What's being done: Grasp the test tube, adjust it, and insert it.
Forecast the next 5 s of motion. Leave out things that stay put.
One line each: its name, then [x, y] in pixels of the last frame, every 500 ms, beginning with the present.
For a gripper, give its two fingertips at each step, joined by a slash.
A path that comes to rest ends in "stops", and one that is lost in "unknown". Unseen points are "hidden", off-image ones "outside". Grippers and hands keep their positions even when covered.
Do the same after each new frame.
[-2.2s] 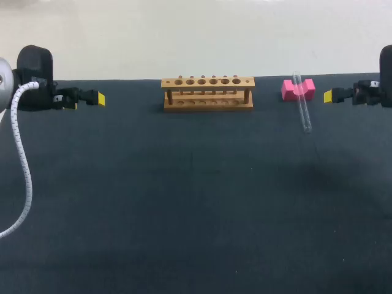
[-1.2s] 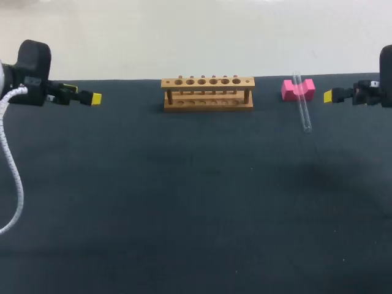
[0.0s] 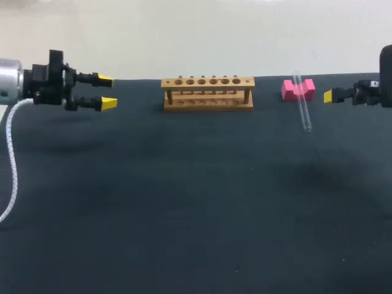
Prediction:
robot's left gripper: [112, 84]/[115, 103] [125, 81]/[130, 100] stops
robot's right gripper: [326, 100]/[353, 102] [326, 100]/[353, 102] [326, 100]/[353, 102] [321, 98]/[349, 100] [306, 97]/[336, 96] [291, 96]/[323, 94] [283, 98]/[315, 96] [286, 102]/[319, 100] [287, 103]/[319, 100] [287, 104]/[319, 101] [290, 104]/[317, 102]

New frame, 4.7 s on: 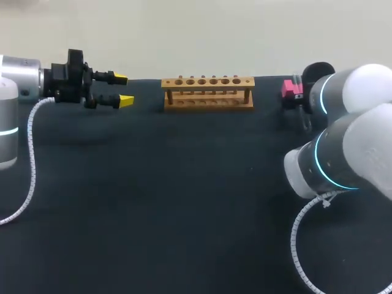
clear glass test tube: [302, 102] [302, 102] [303, 102] [301, 99] [294, 95] [286, 90] [286, 86] [285, 85] [257, 89] [244, 91] [231, 93]
robot's right gripper: [288, 104]/[319, 101] [293, 104]/[312, 103] [295, 104]/[309, 103] [298, 103]/[305, 103] [294, 104]/[301, 104] [283, 92]/[291, 92] [278, 87]/[287, 87] [277, 86]/[285, 86] [251, 89]/[259, 90] [231, 94]/[239, 95] [223, 95]/[230, 96]

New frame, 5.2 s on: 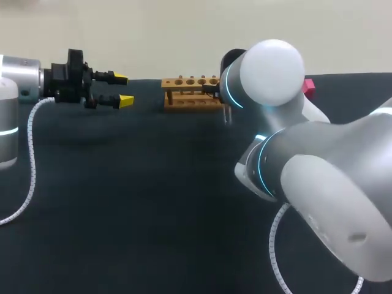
clear glass test tube: [225, 94] [224, 98] [224, 102] [224, 103] [226, 101] [227, 99] [229, 97] [232, 97] [235, 97] stops
robot's right gripper: [221, 96]/[229, 97] [219, 98]/[227, 98] [218, 101]/[226, 101] [218, 104]/[226, 105] [220, 104]/[227, 105] [220, 99]/[228, 100] [226, 95]/[234, 96] [231, 92]/[240, 93] stops

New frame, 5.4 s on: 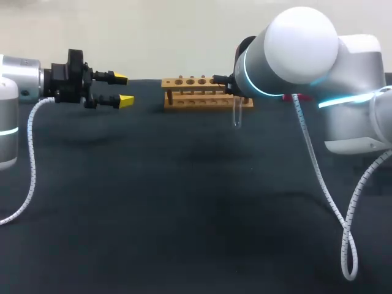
clear glass test tube: [238, 94] [238, 94] [238, 96] [227, 91] [222, 93] [221, 96] [221, 101] [220, 102] [219, 99] [221, 97] [225, 98]
robot's right gripper: [232, 93]/[241, 94] [233, 93]/[241, 94] [233, 93]/[241, 93] [222, 91]/[230, 91] [218, 97]/[226, 97] [218, 100]/[226, 100] [218, 104]/[226, 104] [218, 104]/[225, 104] [215, 98]/[223, 99] [219, 93]/[228, 94] [221, 93]/[230, 94]

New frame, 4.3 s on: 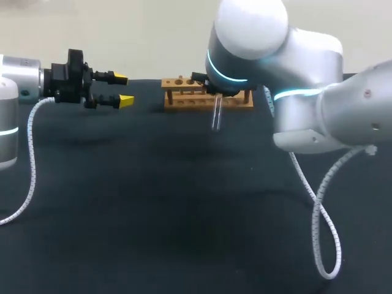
clear glass test tube: [219, 96] [225, 97] [225, 99] [226, 98] [226, 97] [226, 96] [228, 98] [220, 94] [220, 95] [221, 97] [222, 100]
robot's right gripper: [216, 94]/[224, 95] [221, 93]/[230, 94] [222, 93]/[230, 94] [222, 93]/[230, 94] [222, 93]/[231, 94] [222, 93]/[230, 94] [224, 95]/[232, 96] [217, 95]/[225, 94] [217, 96]/[225, 96] [219, 98]/[227, 97] [219, 100]/[227, 100]

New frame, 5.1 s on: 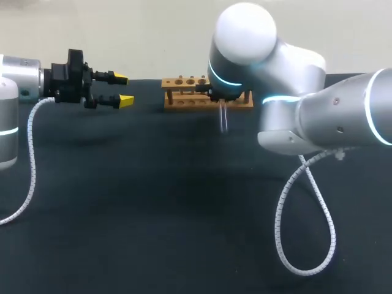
clear glass test tube: [222, 100] [221, 101] [220, 97] [220, 86] [225, 56] [228, 37] [230, 34] [232, 31] [232, 33] [231, 36] [231, 39]
robot's right gripper: [219, 101]/[226, 101] [218, 102]/[226, 102] [215, 100]/[223, 100] [218, 83]/[226, 84] [221, 65]/[229, 66] [223, 49]/[232, 50] [225, 45]/[234, 45] [227, 40]/[236, 40] [226, 42]/[235, 42] [225, 45]/[233, 45] [225, 48]/[233, 48]

